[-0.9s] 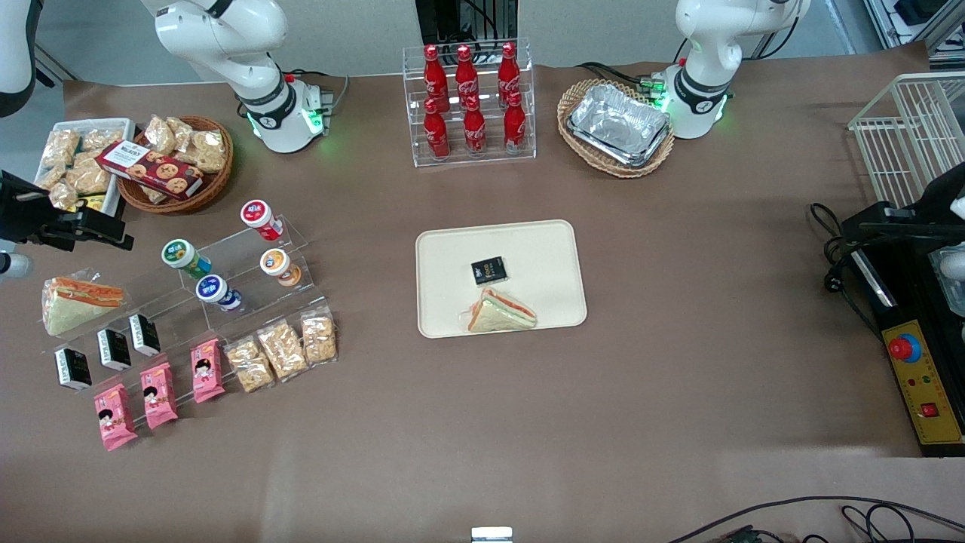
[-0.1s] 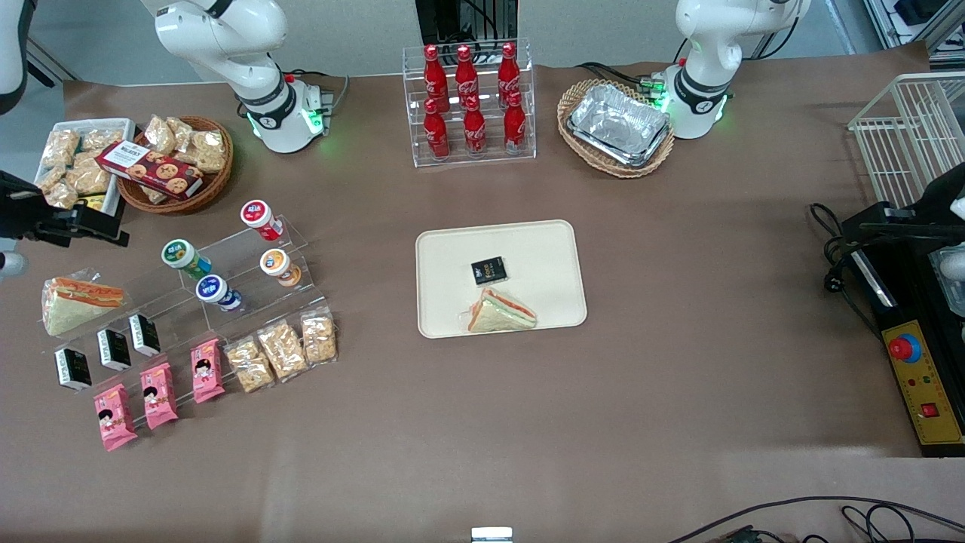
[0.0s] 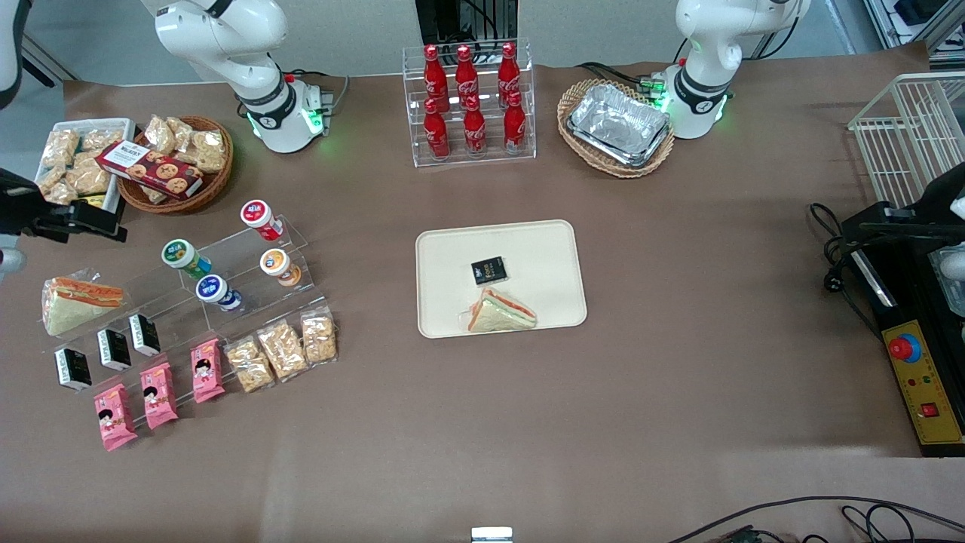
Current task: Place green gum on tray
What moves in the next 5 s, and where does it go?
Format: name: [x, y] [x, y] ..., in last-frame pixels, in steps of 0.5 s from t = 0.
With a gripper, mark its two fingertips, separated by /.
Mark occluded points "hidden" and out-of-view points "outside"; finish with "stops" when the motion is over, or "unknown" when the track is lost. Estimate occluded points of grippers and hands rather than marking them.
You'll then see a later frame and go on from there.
green gum bottle: [185, 256] [185, 256] [185, 256] [185, 256] [185, 256] [185, 256] [185, 256] [181, 257] [162, 248] [150, 232] [205, 218]
gripper: [73, 238]/[125, 237] [71, 214]/[122, 212] [87, 184]/[138, 180] [109, 210]/[158, 207] [141, 243]/[185, 241] [152, 253]/[194, 251] [159, 253]/[200, 251] [170, 257]/[198, 256] [165, 257]/[192, 256] [111, 226]/[143, 223] [176, 207]/[210, 205]

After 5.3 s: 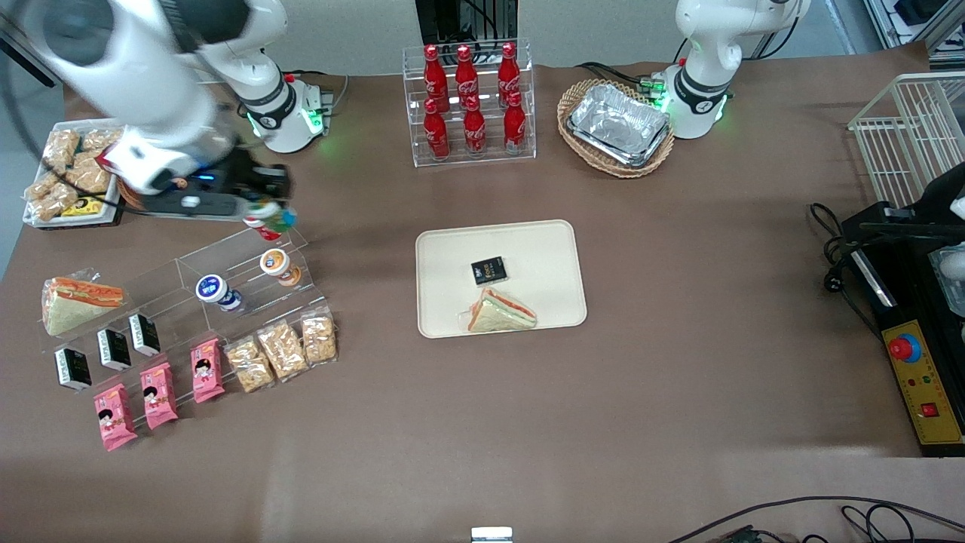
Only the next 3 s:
green gum bottle: [271, 217] [392, 232] [439, 262] [433, 255] stops
gripper: [250, 202]/[284, 203] [373, 223]/[402, 227] [425, 249]/[451, 254] [420, 252]/[442, 257] [419, 248]/[448, 254] [407, 245]/[447, 251] [264, 258]/[314, 262]

